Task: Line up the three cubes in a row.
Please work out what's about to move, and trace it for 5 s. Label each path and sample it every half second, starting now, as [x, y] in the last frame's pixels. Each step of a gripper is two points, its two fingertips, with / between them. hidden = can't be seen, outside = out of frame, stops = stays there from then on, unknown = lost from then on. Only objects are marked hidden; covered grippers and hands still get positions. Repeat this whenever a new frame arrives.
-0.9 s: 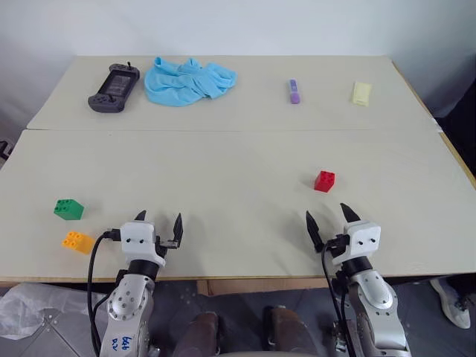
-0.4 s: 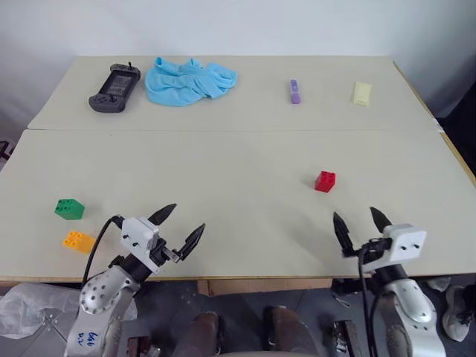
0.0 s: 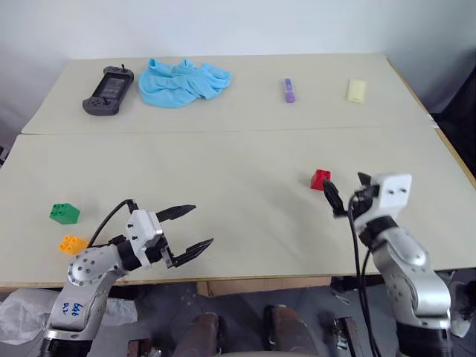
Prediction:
red toy brick: [321, 180] [324, 180] [321, 177] [296, 190] [272, 202] [256, 211] stops
left gripper: [196, 206]/[213, 239] [201, 210]/[221, 242] [202, 208]/[222, 239] [195, 211]/[216, 240] [188, 213]/[210, 242] [178, 214]/[202, 241] [33, 255]/[70, 263] [0, 296]/[21, 302] [19, 244]/[25, 252] [59, 206]/[66, 209] [61, 219]/[74, 219]
right gripper: [324, 179]/[358, 173] [313, 169]/[340, 173] [313, 178]/[329, 176] [291, 194]/[303, 185] [268, 210]/[276, 195] [254, 224]/[253, 196] [253, 233]/[247, 194] [254, 239]/[248, 196] [258, 243]/[252, 199] [253, 236]/[250, 192] [248, 235]/[247, 190]

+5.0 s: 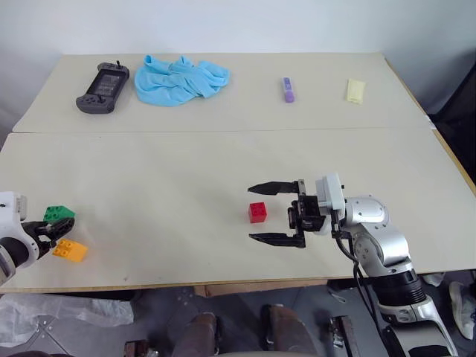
green toy brick: [59, 216] [82, 169] [193, 200] [222, 210] stops
orange toy brick: [69, 251] [76, 246] hidden hidden hidden hidden [80, 242] [77, 244] [73, 240] [141, 220] [192, 206]
left gripper: [61, 219]/[74, 219] [74, 165]/[92, 177] [190, 190]/[195, 208] [222, 199]/[224, 218] [166, 218]/[172, 235] [74, 248]/[86, 258] [0, 285]/[18, 292] [33, 256]/[66, 267] [57, 242]/[77, 249] [133, 215]/[140, 228] [187, 196]/[187, 212]
right gripper: [248, 235]/[247, 190] [266, 220]/[267, 177] [295, 226]/[305, 188] [306, 235]/[320, 198] [290, 237]/[300, 198] [266, 240]/[269, 197] [245, 242]/[242, 196] [247, 248]/[242, 203] [246, 248]/[244, 205] [267, 245]/[267, 205] [289, 247]/[294, 208]

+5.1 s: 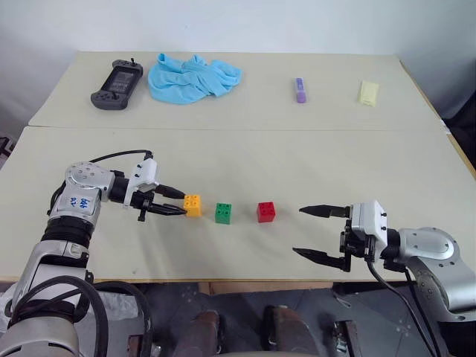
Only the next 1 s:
orange toy brick: [192, 205] [189, 205] [183, 210]
left gripper: [187, 196]/[187, 212] [184, 196]/[184, 212] [183, 199]/[180, 222]

